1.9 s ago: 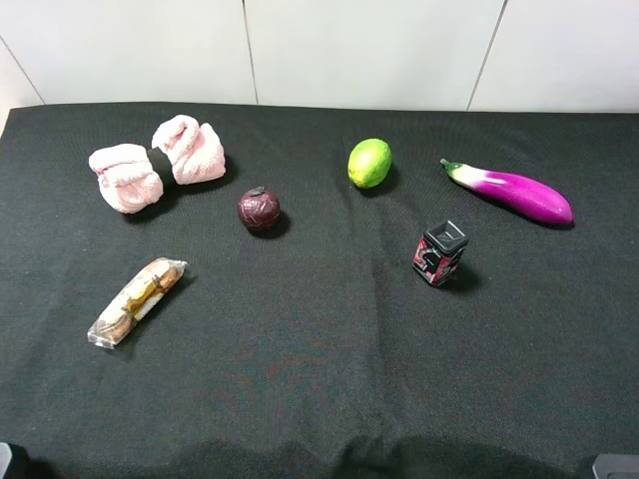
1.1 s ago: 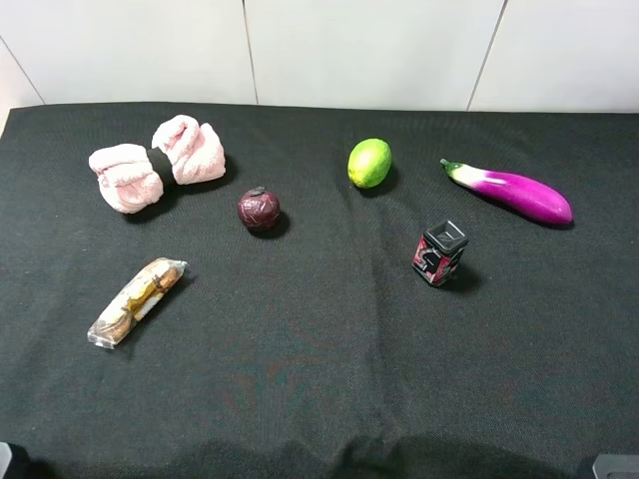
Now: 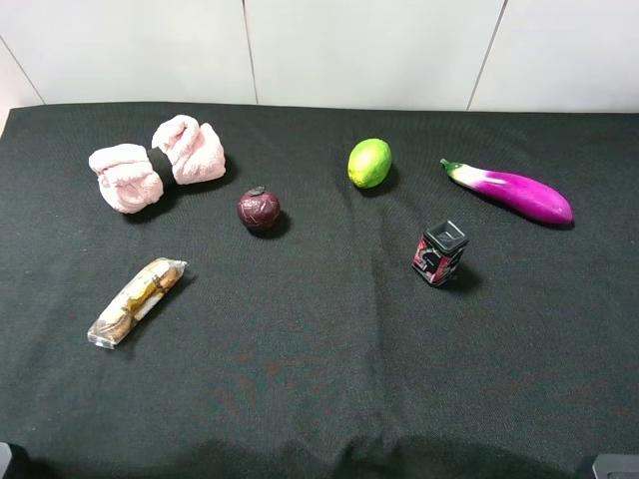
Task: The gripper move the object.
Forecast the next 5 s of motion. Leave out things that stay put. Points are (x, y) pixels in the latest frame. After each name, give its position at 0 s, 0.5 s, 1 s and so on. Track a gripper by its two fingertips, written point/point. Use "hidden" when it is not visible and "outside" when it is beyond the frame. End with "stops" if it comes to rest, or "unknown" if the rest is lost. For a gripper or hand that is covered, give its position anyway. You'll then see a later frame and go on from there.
black robot gripper: outside outside (50, 173)/(56, 160) (131, 177)/(139, 167) (191, 192)/(192, 182) (235, 210)/(222, 192) (276, 227)/(251, 202) (280, 240)/(251, 210) (276, 242)/(250, 213) (273, 239)/(252, 214) (271, 237)/(252, 214)

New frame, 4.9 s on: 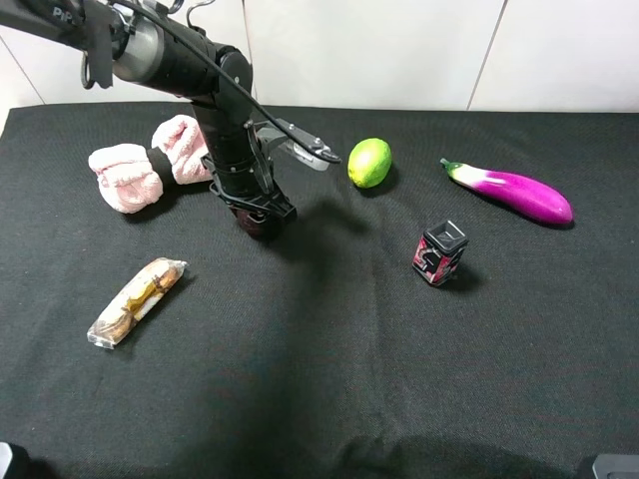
dark purple round fruit: (258, 216) (256, 194) (272, 167) (303, 147) (336, 155) (367, 176) (414, 185) (465, 189) (494, 206) (497, 231) (498, 243)
black robot gripper: (271, 241)/(252, 218) (271, 221)/(252, 196) (288, 196)/(267, 169) (319, 179)/(296, 149) (353, 190)/(329, 158) (384, 212)/(359, 177) (432, 221)/(405, 186) (483, 224)/(456, 190) (511, 240)/(484, 207) (512, 263)/(487, 231) (511, 271)/(488, 241)

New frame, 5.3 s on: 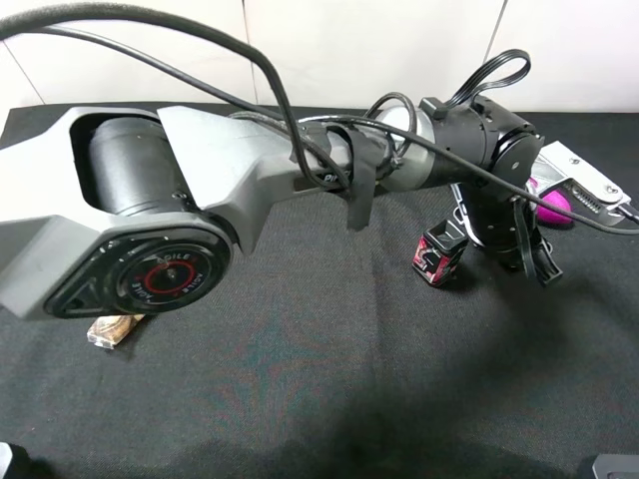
black robot gripper: (512, 271)/(490, 242) (514, 271)/(492, 242) (516, 271)/(494, 242) (518, 273)/(492, 239) (521, 275)/(490, 235) (526, 264)/(493, 223) (537, 245)/(501, 203) (558, 216)/(519, 172) (579, 176)/(538, 129) (560, 139)/(531, 98) (461, 123)/(461, 107)

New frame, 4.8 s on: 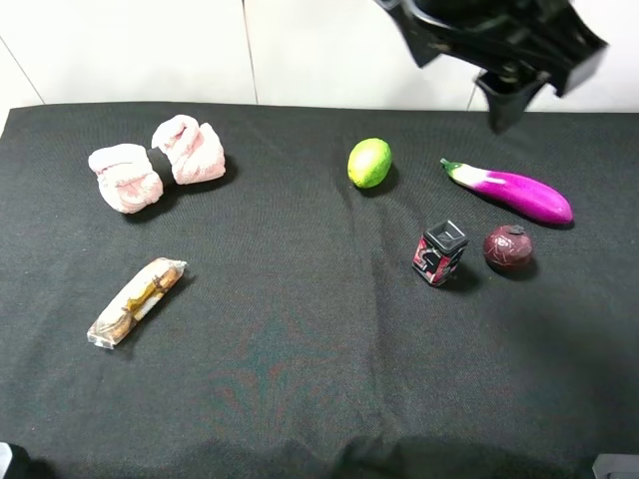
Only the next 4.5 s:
black robot gripper: (497, 134)/(493, 115) (380, 103)/(387, 92) (169, 113)/(183, 97) (4, 144)/(22, 121) outside outside outside outside outside outside

